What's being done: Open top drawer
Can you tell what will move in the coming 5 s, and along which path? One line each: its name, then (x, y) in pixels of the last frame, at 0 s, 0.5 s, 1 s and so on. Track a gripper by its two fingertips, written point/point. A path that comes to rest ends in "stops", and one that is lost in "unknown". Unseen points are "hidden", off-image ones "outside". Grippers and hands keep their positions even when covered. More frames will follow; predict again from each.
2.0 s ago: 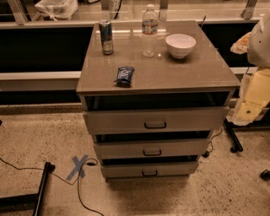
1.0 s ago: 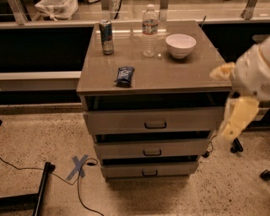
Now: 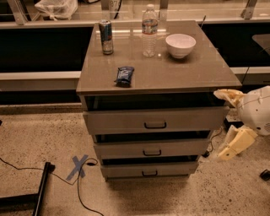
grey drawer with black handle: (156, 113) (156, 113) (156, 113) (156, 113) (156, 113) (156, 113) (156, 113) (157, 117) (158, 122) (158, 120) (157, 119)
white gripper with yellow fingers: (214, 93)/(213, 159) (205, 88)/(203, 147) (198, 89)/(197, 140) (199, 96)/(198, 142) (199, 102)/(197, 144) (198, 101)/(194, 137) (194, 104)/(191, 127) (194, 111)/(192, 123) (195, 121)/(194, 129) (196, 113)/(194, 129) (200, 100)/(194, 140)

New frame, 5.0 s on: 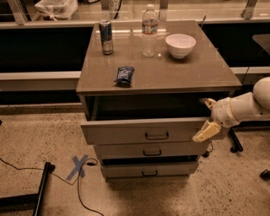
grey drawer with black handle: (157, 119) (157, 119) (157, 119) (158, 121) (159, 124) stops
white gripper with yellow fingers: (200, 100)/(194, 140) (198, 103)/(196, 145) (193, 114)/(194, 146) (194, 119)/(197, 149) (197, 124)/(202, 152) (201, 119)/(209, 152) (204, 113)/(211, 146) (200, 110)/(202, 127) (196, 112)/(197, 122) (193, 113)/(193, 119) (191, 118)/(190, 123)

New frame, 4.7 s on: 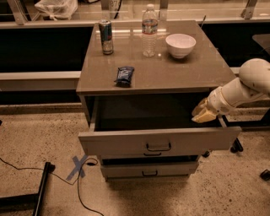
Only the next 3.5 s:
grey drawer with black handle: (159, 124) (159, 125) (159, 127) (160, 130) (161, 132) stops
white gripper with yellow fingers: (192, 114)/(192, 120) (190, 120)/(190, 124) (190, 125)/(190, 129) (190, 128)/(191, 134) (190, 131)/(193, 139) (197, 122)/(197, 133) (207, 111)/(205, 130) (212, 104)/(210, 129)

